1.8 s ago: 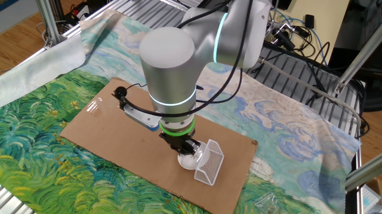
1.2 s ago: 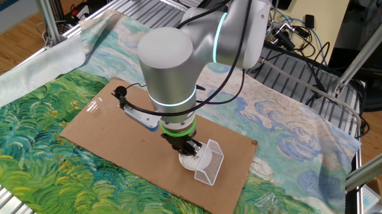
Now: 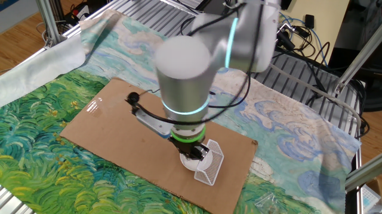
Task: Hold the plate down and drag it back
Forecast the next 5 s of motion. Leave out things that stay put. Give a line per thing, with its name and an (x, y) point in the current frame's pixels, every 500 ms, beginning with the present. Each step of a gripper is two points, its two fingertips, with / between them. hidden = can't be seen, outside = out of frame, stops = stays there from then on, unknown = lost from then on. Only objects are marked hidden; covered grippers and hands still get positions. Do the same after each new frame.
small white plate: (196, 158) (195, 157) (193, 156) (195, 157) (196, 158) (196, 158) (196, 157) (195, 157) (192, 156) (186, 153) (184, 152)
gripper: (191, 156)/(191, 156) (189, 155)/(189, 155) (185, 152)/(185, 152) (186, 152)/(186, 152) (192, 155)/(192, 155) (193, 155)/(192, 155) (195, 157)/(190, 153) (194, 156)/(189, 153) (191, 155)/(186, 151) (189, 155)/(179, 147) (186, 153)/(177, 145)

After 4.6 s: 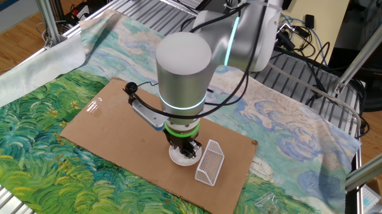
gripper: (188, 155)/(179, 147) (185, 152)/(176, 145) (184, 152)/(176, 144) (183, 153)/(177, 144) (182, 154)/(179, 143) (180, 154)/(181, 142) (179, 155)/(183, 139) stops

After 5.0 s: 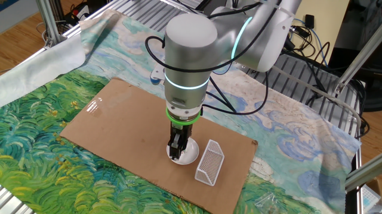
small white plate: (183, 151) (181, 150) (179, 149) (177, 148) stops
gripper: (177, 156)/(183, 141) (175, 155)/(181, 140) (173, 155)/(179, 140) (170, 153)/(176, 138) (167, 152)/(173, 137) (165, 151)/(171, 136) (165, 152)/(171, 136) (168, 153)/(174, 138) (170, 153)/(176, 138) (170, 154)/(176, 139) (171, 152)/(175, 141)

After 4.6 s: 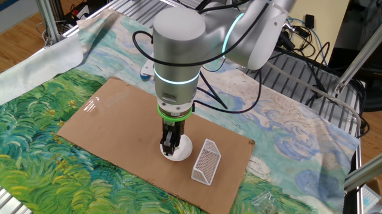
gripper: (170, 153)/(175, 140) (171, 152)/(175, 142) (169, 151)/(173, 141) (167, 150)/(171, 140) (164, 151)/(170, 136) (165, 149)/(171, 134) (170, 151)/(172, 138) (173, 145)/(173, 144) (174, 147)/(174, 147) (173, 149)/(173, 149) (169, 147)/(169, 147)

